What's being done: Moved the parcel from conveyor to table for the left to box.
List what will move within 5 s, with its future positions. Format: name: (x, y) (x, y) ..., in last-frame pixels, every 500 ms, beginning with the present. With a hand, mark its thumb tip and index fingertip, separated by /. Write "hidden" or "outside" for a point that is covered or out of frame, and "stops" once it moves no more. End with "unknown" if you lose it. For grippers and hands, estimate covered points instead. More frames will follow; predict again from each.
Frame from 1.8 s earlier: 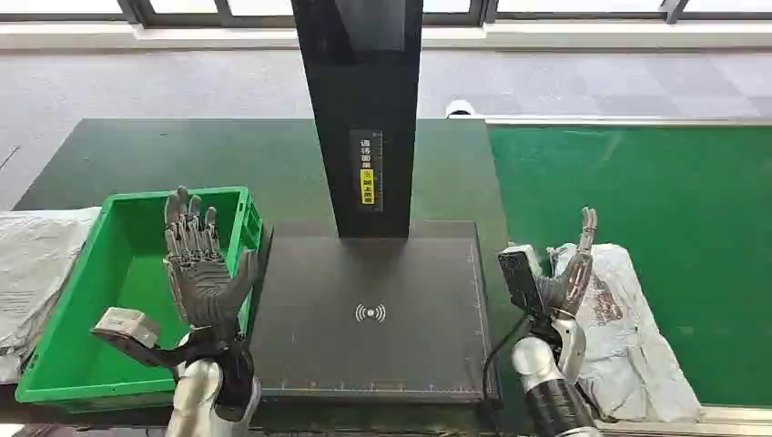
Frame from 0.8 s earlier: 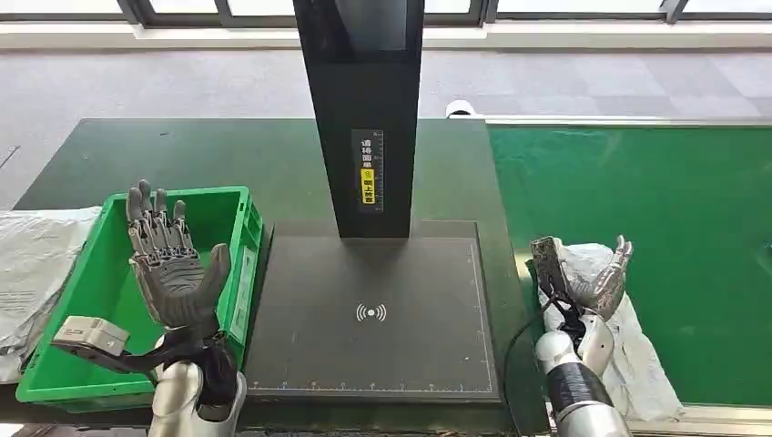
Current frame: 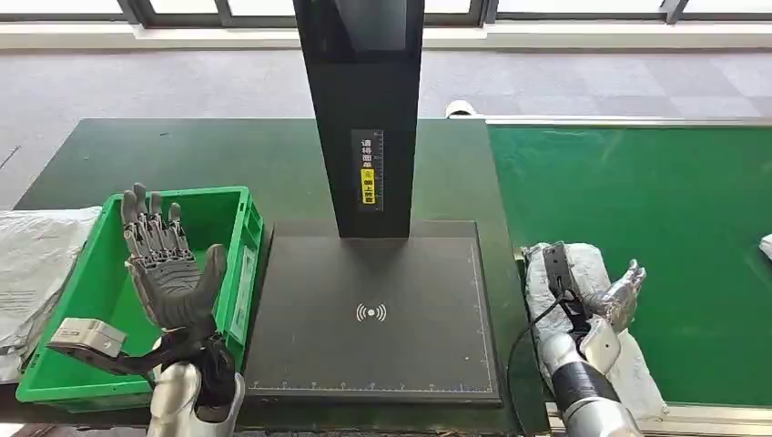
white plastic parcel with brown stain: (590, 330) (581, 328) (578, 327) (575, 326) (572, 325) (572, 325) (553, 307) (505, 263) (458, 219) (382, 220) (343, 247)
plump white parcel with long brown streak: (768, 251) (768, 258) (768, 263) (768, 267) (768, 272) (768, 277) (766, 281) (763, 284) (760, 286) (757, 290) (753, 293)
left robot hand: (217, 246)/(175, 205) (215, 247)/(172, 206) (213, 248)/(171, 207) (212, 248)/(170, 207) (211, 249)/(169, 208) (210, 249)/(167, 207) (214, 249)/(173, 207) (228, 251)/(188, 209) (242, 253)/(204, 212) (244, 248)/(206, 205) (239, 242)/(200, 197)
right robot hand: (569, 278)/(635, 262) (567, 296)/(616, 280) (564, 298)/(605, 285) (561, 300)/(594, 289) (558, 302)/(583, 293) (558, 302)/(583, 293) (545, 289)/(570, 277) (511, 256)/(539, 241) (477, 223)/(507, 204) (409, 223)/(437, 197) (348, 241)/(381, 185)

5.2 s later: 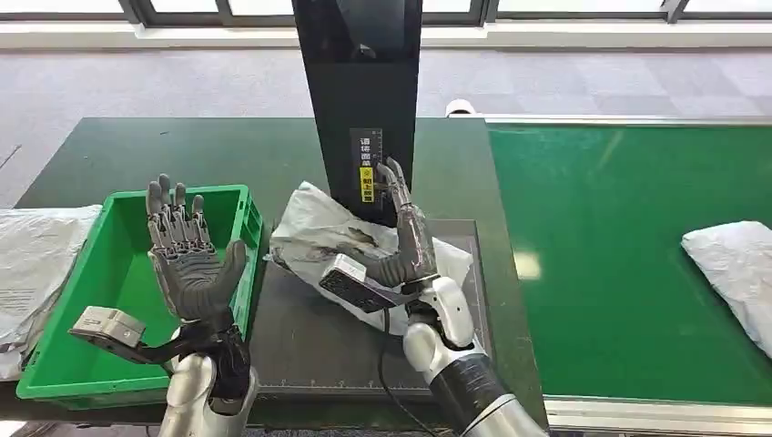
white plastic parcel with brown stain: (359, 257) (360, 268) (362, 272) (363, 274) (363, 274) (365, 280) (365, 289) (333, 274) (292, 252) (230, 236) (164, 221)
plump white parcel with long brown streak: (750, 293) (745, 295) (739, 297) (732, 298) (726, 299) (720, 300) (714, 302) (709, 302) (703, 302) (697, 302) (691, 302)
left robot hand: (238, 241)/(198, 196) (236, 240)/(193, 197) (280, 261)/(250, 208) (335, 288)/(323, 223) (349, 295)/(341, 233) (362, 301)/(352, 267) (373, 307)/(373, 280) (330, 279)/(325, 260) (273, 244)/(258, 232) (201, 228)/(184, 218) (125, 217)/(108, 207)
right robot hand: (341, 247)/(382, 165) (349, 234)/(406, 153) (388, 226)/(471, 147) (434, 218)/(545, 142) (448, 216)/(565, 140) (449, 216)/(564, 143) (444, 217)/(556, 146) (442, 218)/(552, 147) stops

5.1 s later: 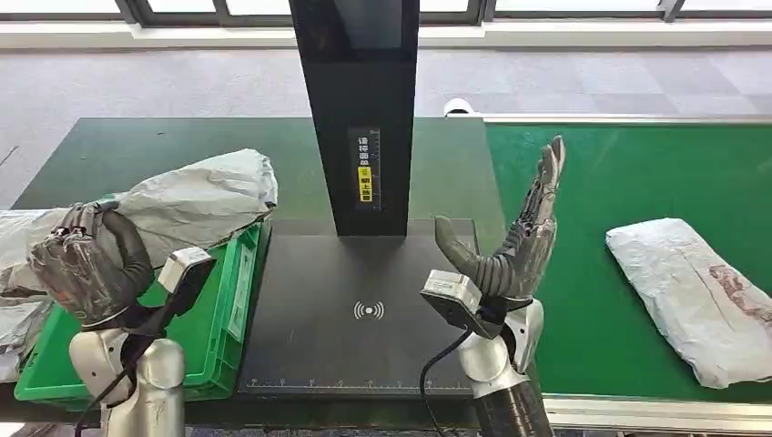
white plastic parcel with brown stain: (151, 218) (138, 226) (163, 259) (186, 288) stops
plump white parcel with long brown streak: (690, 302) (685, 302) (679, 302) (673, 302) (667, 302) (662, 302) (657, 302) (652, 302) (648, 302) (641, 301) (630, 299)
left robot hand: (110, 215)/(93, 205) (95, 220)/(78, 211) (99, 221)/(52, 195) (118, 224)/(25, 182) (117, 223)/(6, 209) (111, 221)/(0, 227) (132, 226)/(40, 219) (168, 234)/(106, 206) (204, 243)/(172, 193) (210, 245)/(179, 194) (217, 247)/(186, 196)
right robot hand: (440, 218)/(549, 147) (443, 218)/(553, 146) (445, 216)/(557, 145) (446, 213)/(559, 144) (448, 210)/(563, 142) (450, 209)/(566, 141) (476, 211)/(584, 149) (520, 215)/(614, 163) (564, 218)/(643, 176) (557, 238)/(624, 200) (557, 255)/(609, 225)

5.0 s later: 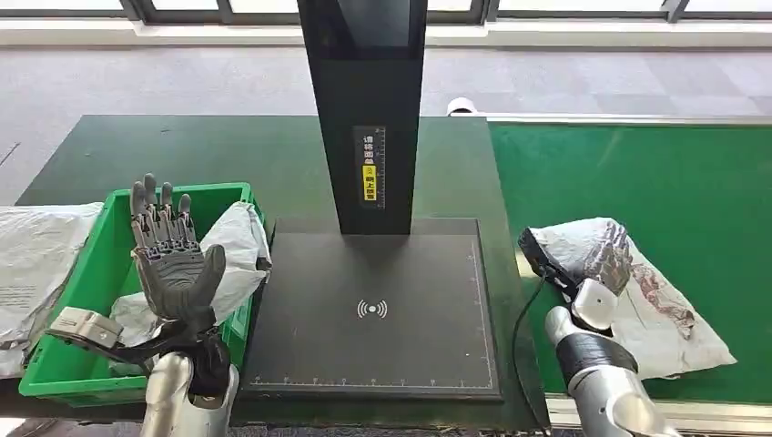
plump white parcel with long brown streak: (630, 299) (624, 298) (615, 297) (605, 295) (597, 294) (596, 284) (589, 258) (562, 225) (495, 230) (402, 260) (380, 274)
left robot hand: (217, 247)/(186, 196) (221, 247)/(189, 198) (224, 247)/(189, 200) (231, 250)/(195, 203) (236, 251)/(198, 206) (229, 254)/(191, 210) (220, 259)/(180, 215) (223, 259)/(183, 214) (232, 259)/(194, 213) (245, 258)/(210, 211) (250, 257)/(215, 208)
right robot hand: (557, 255)/(609, 225) (560, 263)/(607, 233) (566, 275)/(615, 251) (566, 285)/(605, 268) (568, 289)/(597, 277) (568, 271)/(599, 258) (564, 243)/(604, 225) (560, 231)/(596, 209) (506, 242)/(534, 214) (419, 270)/(436, 232) (394, 284)/(406, 244)

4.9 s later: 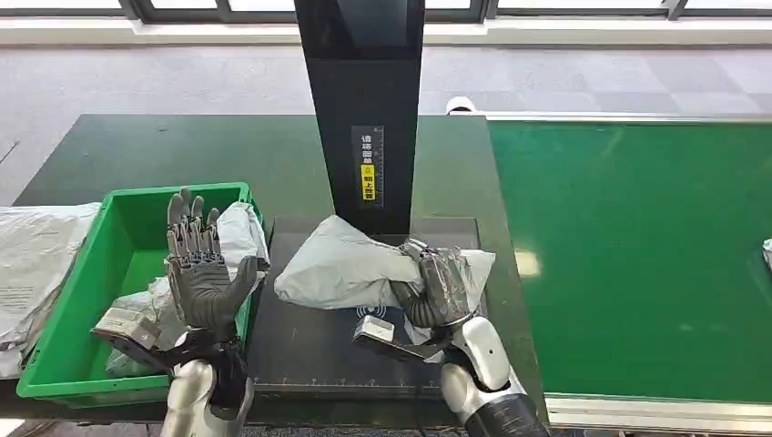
plump white parcel with long brown streak: (381, 273) (378, 278) (381, 293) (379, 296) (379, 297) (379, 297) (379, 297) (370, 306) stops
flat white parcel with red stain: (770, 257) (770, 266) (770, 275) (769, 282) (768, 290) (767, 298) (766, 304) (764, 310) (760, 314) (754, 317) (748, 318)
left robot hand: (250, 257)/(215, 209) (251, 255)/(216, 206) (244, 254)/(204, 208) (243, 258)/(204, 212) (242, 258)/(203, 212) (242, 258)/(203, 212) (242, 258)/(203, 212) (247, 257)/(204, 214) (252, 258)/(206, 215) (265, 263)/(214, 216) (293, 276)/(237, 218)
right robot hand: (396, 284)/(407, 244) (390, 284)/(402, 245) (381, 290)/(402, 211) (384, 300)/(400, 216) (385, 302)/(399, 217) (385, 302)/(399, 217) (385, 302)/(399, 217) (369, 289)/(386, 218) (385, 271)/(385, 216) (409, 267)/(416, 200) (445, 254)/(499, 175)

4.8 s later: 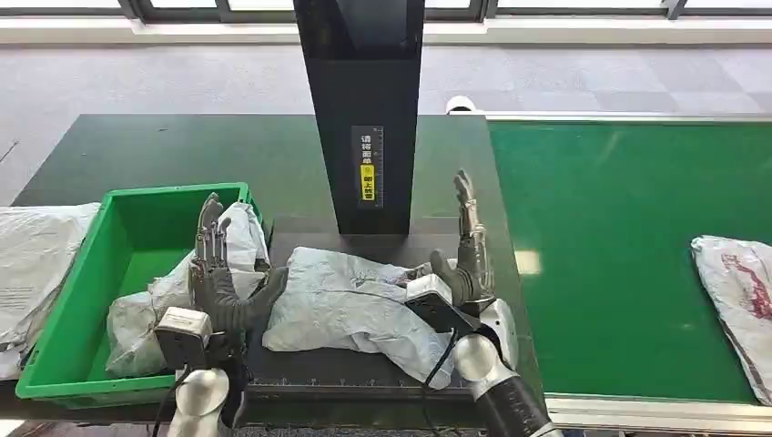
white plastic parcel with brown stain: (187, 293) (187, 293) (187, 293) (187, 293) (187, 293) (187, 293) (187, 293) (180, 291) (151, 286) (106, 286) (94, 292)
plump white parcel with long brown streak: (368, 309) (368, 309) (368, 309) (373, 309) (376, 309) (376, 310) (357, 273) (297, 218) (173, 184) (44, 169) (32, 179)
flat white parcel with red stain: (750, 317) (744, 319) (737, 319) (731, 319) (725, 320) (719, 320) (714, 320) (709, 321) (704, 321) (698, 322) (692, 322)
left robot hand: (283, 269)/(227, 218) (308, 287)/(252, 218) (310, 290)/(255, 221) (339, 321)/(325, 258) (363, 345)/(381, 289) (366, 336)/(378, 298) (343, 289)/(341, 261) (273, 245)/(258, 215) (148, 238)/(121, 215) (23, 245)/(8, 233) (5, 238)/(0, 239)
right robot hand: (435, 252)/(460, 179) (458, 256)/(558, 170) (478, 243)/(592, 173) (488, 241)/(605, 177) (497, 240)/(616, 180) (500, 237)/(622, 179) (513, 245)/(639, 192) (522, 255)/(647, 206) (522, 258)/(645, 210) (525, 258)/(654, 210) (533, 260)/(670, 214)

